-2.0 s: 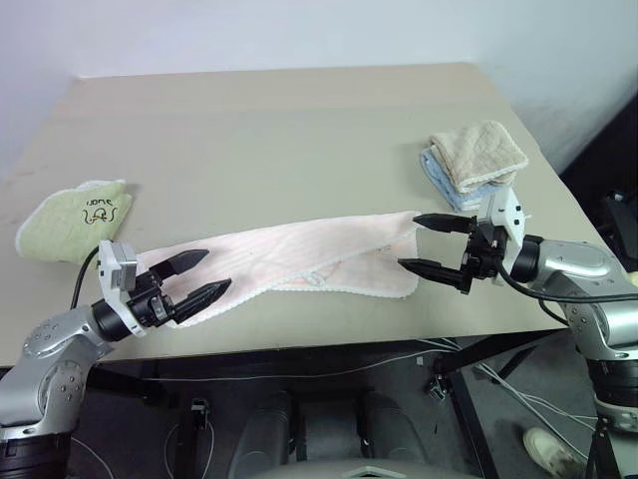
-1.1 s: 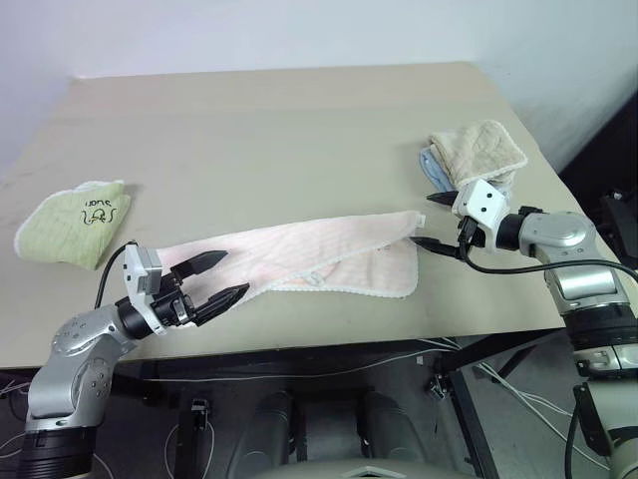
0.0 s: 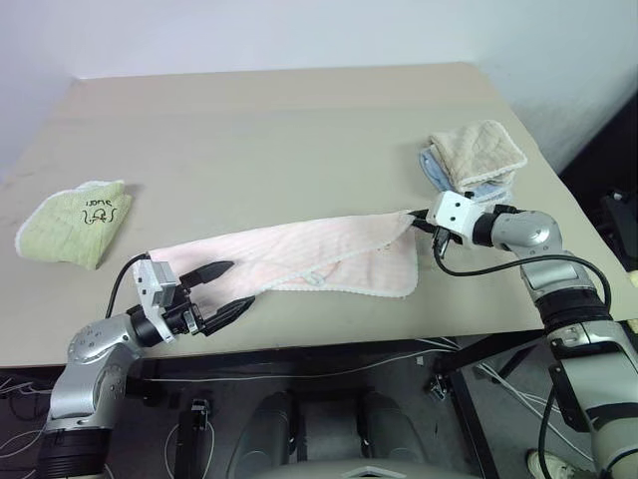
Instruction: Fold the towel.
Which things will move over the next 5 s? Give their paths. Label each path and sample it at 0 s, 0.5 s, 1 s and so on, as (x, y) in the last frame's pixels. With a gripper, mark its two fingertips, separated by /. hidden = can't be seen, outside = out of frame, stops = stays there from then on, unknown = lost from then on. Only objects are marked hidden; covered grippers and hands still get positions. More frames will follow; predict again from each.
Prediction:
pink towel: (289, 259) (302, 234) (290, 204) (286, 207) (285, 208) (286, 211) (291, 211) (299, 210) (300, 210) (283, 217) (283, 136)
left gripper: (234, 262)/(256, 296) (232, 256)/(254, 291) (213, 259)/(240, 293) (210, 278)/(231, 310) (207, 286)/(213, 297) (209, 292)/(215, 311) (214, 282)/(227, 323) (221, 279)/(233, 308) (219, 285)/(223, 291) (166, 203)/(169, 206) (134, 94)/(135, 98)
right gripper: (409, 213)/(409, 220) (414, 129)/(413, 135) (402, 67)/(401, 73) (393, 72)/(392, 79) (396, 80)/(394, 86) (398, 90)/(396, 96) (400, 96)/(398, 102) (405, 104)/(403, 110) (407, 106)/(405, 112) (411, 102)/(409, 108) (445, 65)/(443, 71)

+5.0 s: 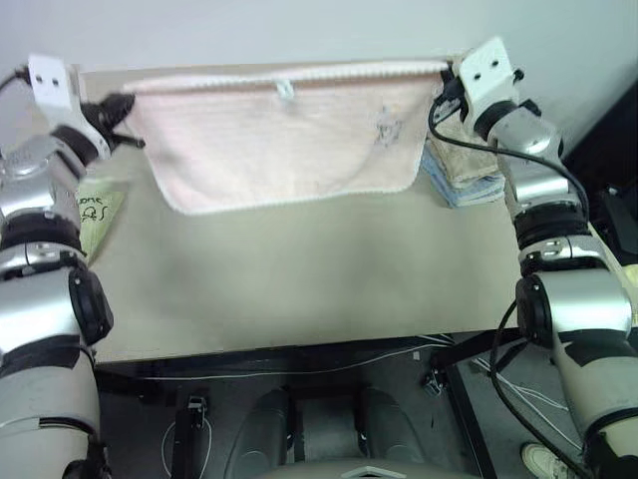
pink towel: (283, 136) (283, 175) (283, 208) (282, 231) (283, 246) (281, 242) (281, 242) (281, 242) (277, 242) (270, 242) (268, 242)
left gripper: (134, 94)/(135, 98) (141, 169)/(144, 173) (145, 218)/(147, 221) (145, 233)/(147, 236) (150, 235)/(152, 237) (160, 207)/(168, 213) (152, 210)/(173, 221) (167, 222)/(189, 240) (223, 237)/(239, 262) (247, 245)/(263, 273) (251, 246)/(267, 274)
right gripper: (445, 65)/(443, 71) (435, 152)/(433, 157) (434, 194)/(431, 200) (434, 219)/(431, 226) (433, 232)/(428, 238) (418, 221)/(411, 230) (428, 209)/(411, 226) (448, 230)/(426, 239) (430, 271)/(419, 257) (407, 269)/(394, 244) (399, 266)/(387, 243)

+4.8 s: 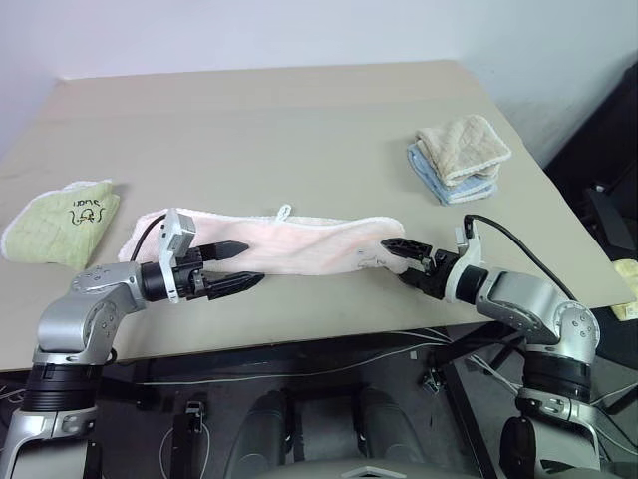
pink towel: (267, 242) (269, 242) (280, 242) (288, 247) (293, 250) (293, 250) (292, 250) (299, 248) (331, 247) (340, 252) (319, 253)
right gripper: (396, 273)/(380, 242) (405, 256)/(398, 243) (423, 252)/(418, 248) (439, 257)/(426, 247) (450, 278)/(439, 265) (437, 281)/(427, 259) (426, 276)/(419, 257) (435, 262)/(430, 256) (475, 255)/(470, 249) (456, 241)/(451, 237) (381, 245)/(376, 241)

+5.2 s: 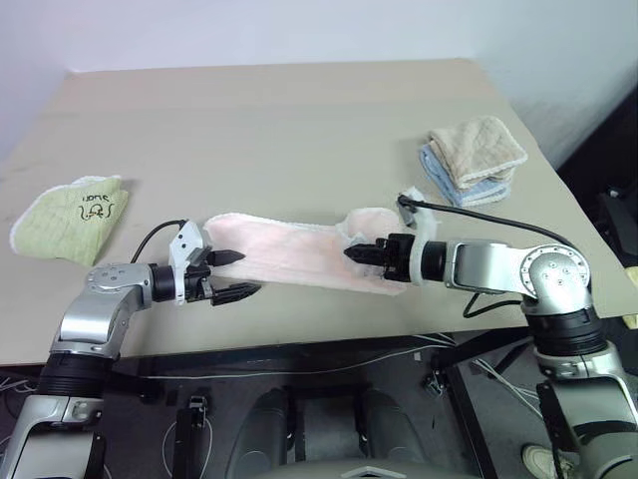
left gripper: (245, 255)/(261, 286) (276, 244)/(289, 268) (315, 230)/(322, 243) (354, 215)/(356, 219) (364, 248)/(366, 251) (345, 256)/(351, 268) (281, 226)/(297, 242) (197, 224)/(217, 224) (203, 262)/(212, 249) (204, 259)/(215, 239) (210, 249)/(215, 241)
right gripper: (348, 254)/(343, 251) (356, 245)/(350, 242) (366, 229)/(362, 229) (377, 214)/(374, 217) (378, 219)/(375, 222) (372, 230)/(365, 234) (372, 213)/(356, 226) (359, 205)/(338, 231) (355, 210)/(334, 239) (359, 211)/(338, 241) (363, 220)/(341, 249)

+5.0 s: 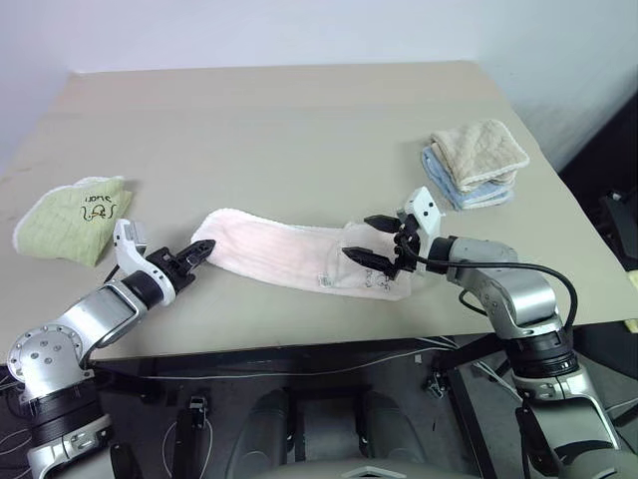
pink towel: (302, 255) (325, 250) (343, 249) (350, 252) (357, 255) stops
left gripper: (210, 249)/(215, 241) (266, 215)/(270, 210) (339, 234)/(344, 231) (368, 241)/(373, 238) (398, 247)/(403, 244) (372, 242)/(382, 239) (358, 236)/(364, 236) (343, 230)/(346, 233) (331, 246)/(333, 249) (308, 244)/(317, 248) (279, 236)/(298, 243)
right gripper: (363, 220)/(341, 249) (406, 175)/(379, 197) (439, 173)/(404, 187) (449, 182)/(412, 193) (459, 191)/(421, 200) (431, 202)/(403, 209) (396, 217)/(380, 222) (361, 233)/(358, 236) (363, 227)/(360, 231) (367, 221)/(359, 231) (377, 215)/(360, 235)

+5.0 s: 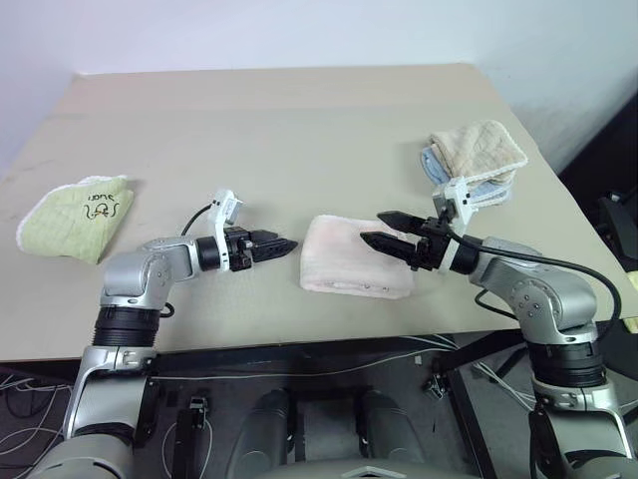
pink towel: (357, 256) (358, 256) (377, 257) (366, 256) (358, 257) (360, 256) (367, 256) (342, 245) (310, 230) (201, 189) (54, 143)
left gripper: (279, 236)/(298, 243) (316, 255)/(330, 243) (349, 259)/(367, 251) (314, 256)/(332, 241) (293, 256)/(310, 242) (307, 267)/(326, 256) (347, 265)/(356, 262) (322, 252)/(329, 249) (286, 238)/(292, 234) (182, 195)/(186, 191) (38, 157)/(42, 151)
right gripper: (377, 215)/(360, 235) (397, 214)/(373, 237) (416, 218)/(388, 239) (398, 224)/(371, 248) (346, 236)/(320, 260) (349, 228)/(331, 253) (371, 233)/(350, 255) (383, 232)/(362, 253) (394, 228)/(372, 249) (378, 221)/(359, 244) (353, 220)/(339, 243)

